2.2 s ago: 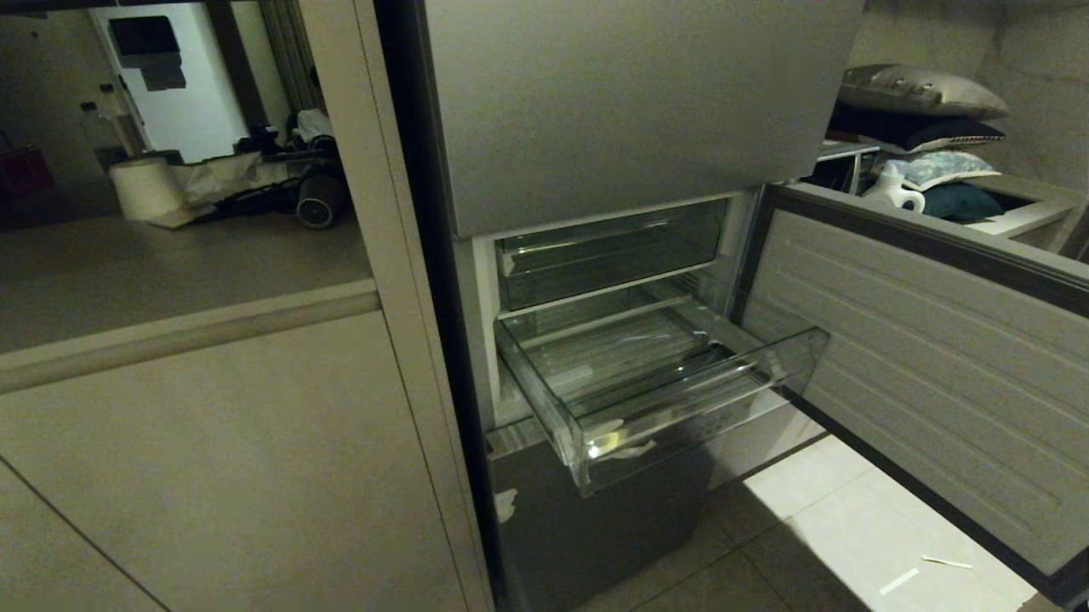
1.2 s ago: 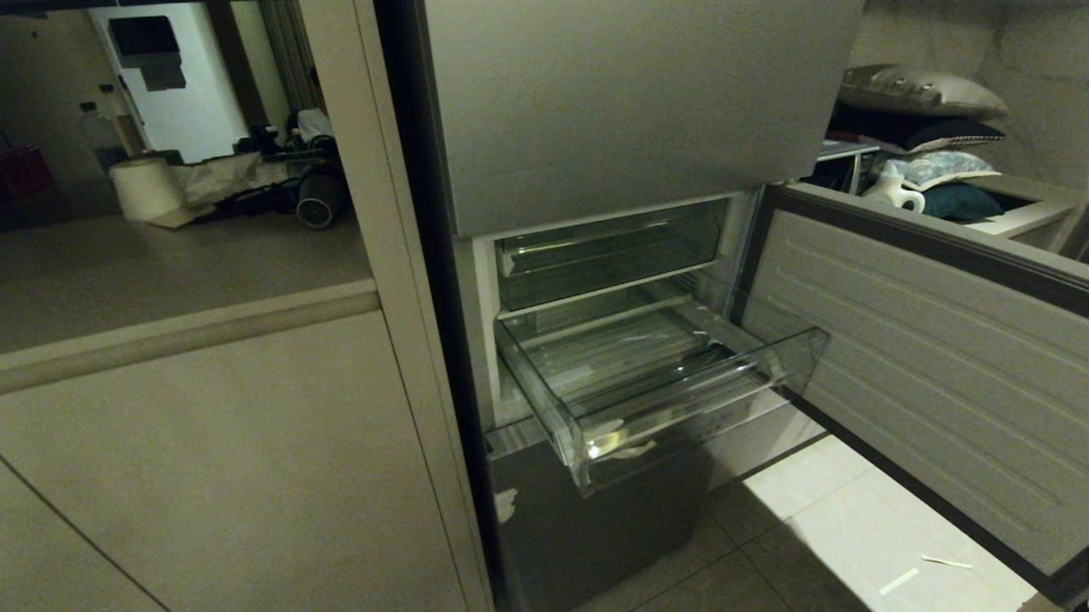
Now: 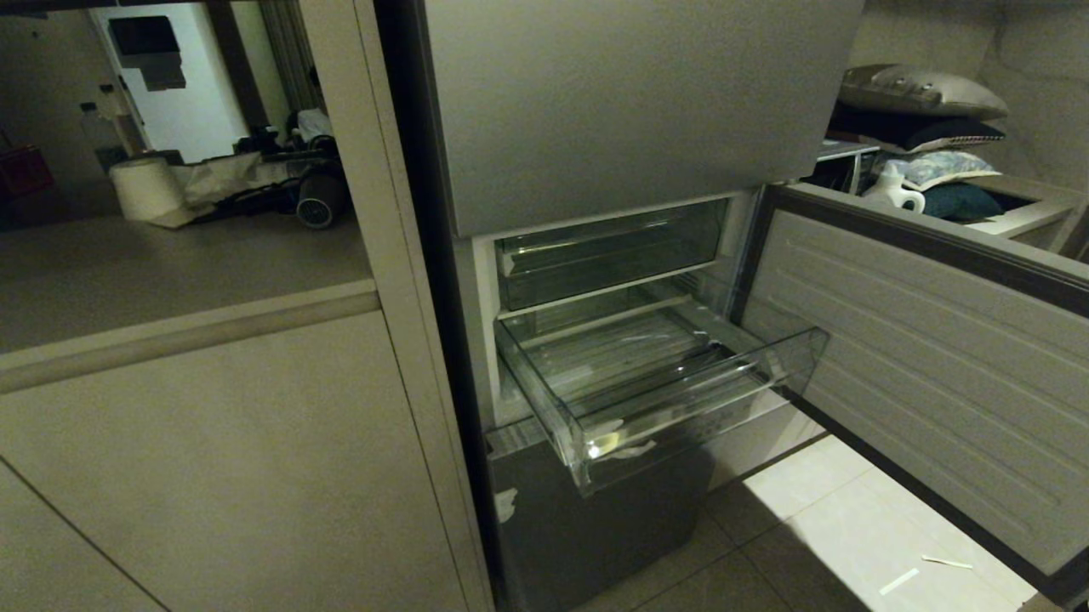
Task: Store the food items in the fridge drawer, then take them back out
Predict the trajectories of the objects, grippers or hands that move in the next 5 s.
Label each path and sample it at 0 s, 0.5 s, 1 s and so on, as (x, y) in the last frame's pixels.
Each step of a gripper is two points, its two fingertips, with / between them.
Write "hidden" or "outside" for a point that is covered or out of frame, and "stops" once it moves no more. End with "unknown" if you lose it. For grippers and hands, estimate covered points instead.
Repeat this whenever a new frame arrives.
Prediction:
round orange-brown vegetable: hidden hidden hidden hidden hidden (947, 202) (796, 263) (712, 291) (705, 321) (697, 350) (694, 360)
robot's right gripper: outside outside outside outside outside (910, 187)/(966, 196) (755, 257)/(795, 259) (688, 278)/(725, 279) (672, 285)/(717, 287) (679, 283)/(732, 286) (832, 233)/(843, 235)

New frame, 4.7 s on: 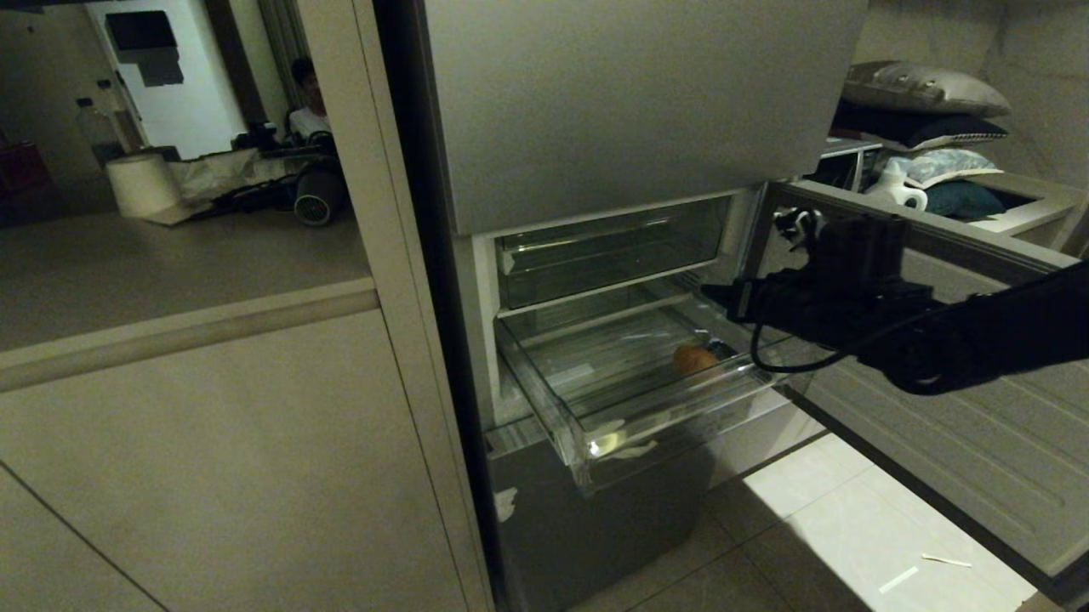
robot's right gripper: (706, 280)/(747, 283) (978, 205)/(980, 206) outside stops

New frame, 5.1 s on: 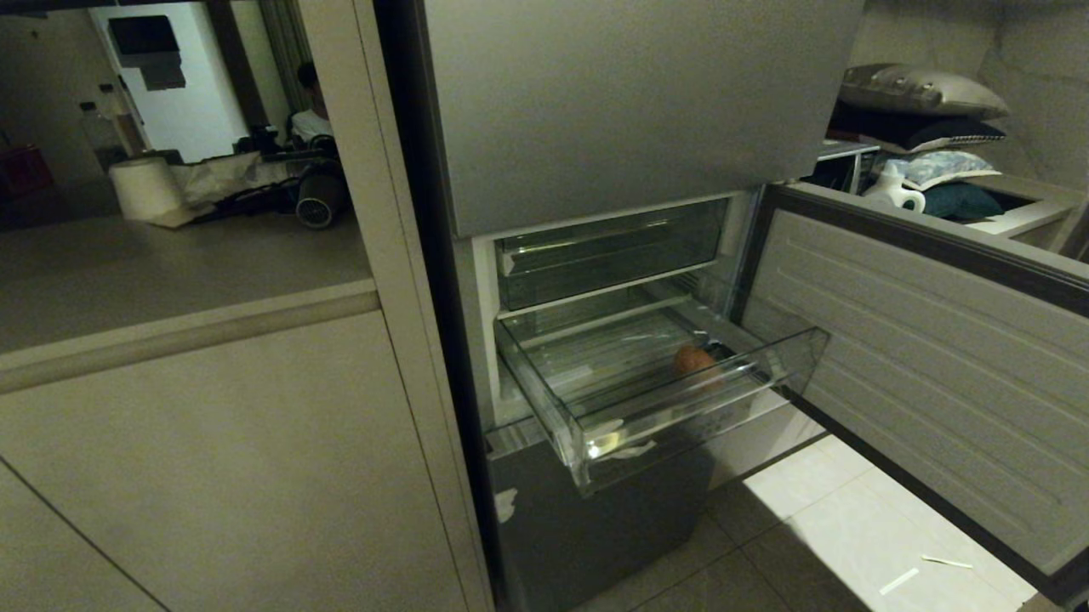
robot's right gripper: outside outside outside outside outside outside outside outside outside (977, 165)/(1043, 178) (785, 254)/(829, 254)

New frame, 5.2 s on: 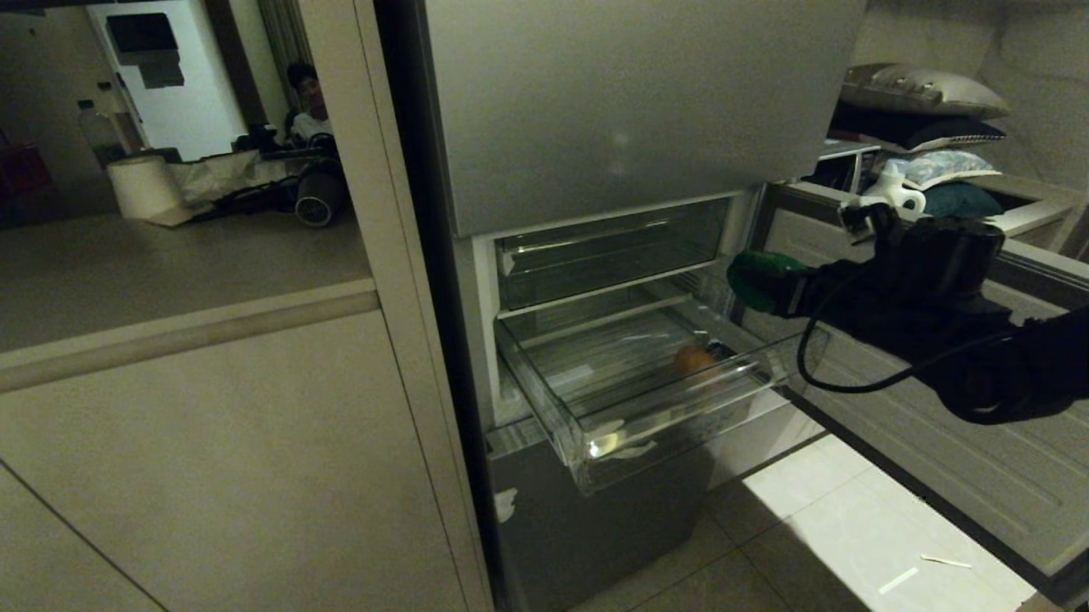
round orange-brown vegetable: (694, 360) (695, 361) (707, 359) (728, 349) (727, 350) (718, 343) (707, 335) (697, 328) (687, 321) (680, 315) (718, 320)
green bell pepper: (767, 282) (718, 303) (678, 362) (633, 397) (633, 401) (623, 391) (611, 379) (599, 367) (589, 355) (581, 344) (618, 346)
clear plastic fridge drawer: (650, 379) (650, 379) (650, 379) (650, 379) (650, 379) (638, 371) (625, 363) (614, 354) (606, 346) (600, 339) (647, 342)
robot's right gripper: (745, 264)/(785, 261) (701, 277)/(737, 274) (682, 279)/(727, 275) (709, 284)/(735, 282) (769, 366)/(771, 366) (752, 389)/(753, 389) (715, 367)/(716, 367) (691, 328)/(692, 328) (691, 290)/(692, 290) (695, 294)/(696, 294) (731, 344)/(732, 344)

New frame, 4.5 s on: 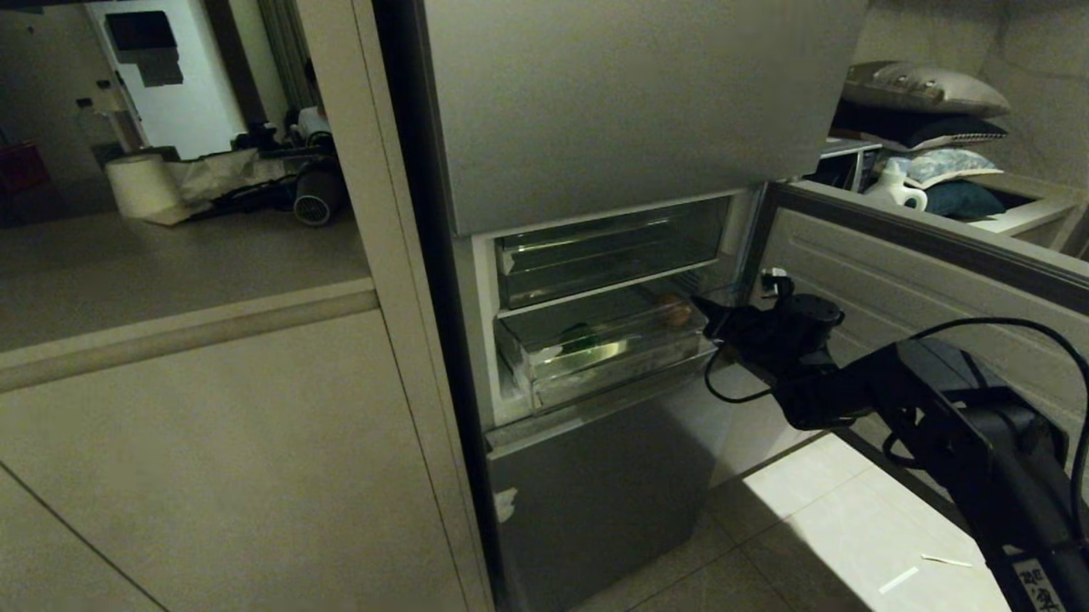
round orange-brown vegetable: (677, 315) (716, 320) (754, 325) (791, 331) (818, 343) (807, 333) (796, 322) stops
green bell pepper: (578, 343) (615, 346) (652, 349) (687, 352) (708, 357) (699, 348) (691, 339) stops
clear plastic fridge drawer: (597, 338) (644, 342) (691, 345) (737, 349) (759, 352) (754, 346) (749, 339) stops
robot's right gripper: (694, 293)/(694, 293) (728, 340)/(729, 341) (767, 397)/(768, 397) (771, 413)/(772, 413) (764, 374)/(765, 374) (757, 339)/(758, 339) (747, 321)/(748, 321) (761, 353)/(762, 353) (838, 372)/(839, 372) (988, 377)/(990, 377) outside

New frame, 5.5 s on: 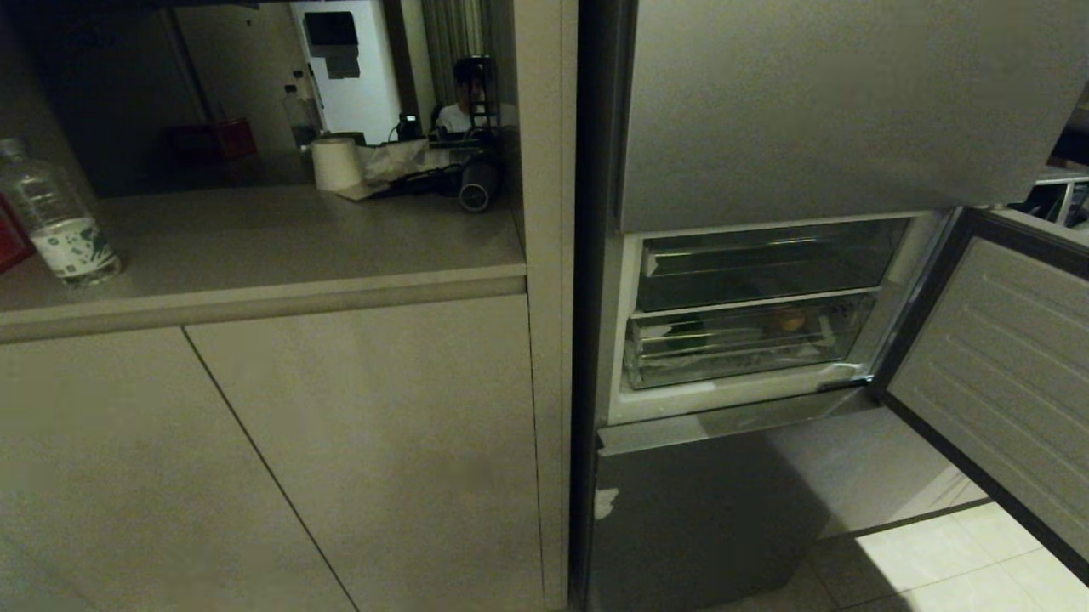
round orange-brown vegetable: (791, 318) (791, 318) (791, 318) (737, 310) (648, 301) (599, 296) stops
green bell pepper: (687, 335) (687, 335) (687, 335) (641, 330) (556, 328) (509, 326) stops
clear plastic fridge drawer: (747, 337) (747, 337) (747, 337) (693, 330) (599, 325) (548, 323) stops

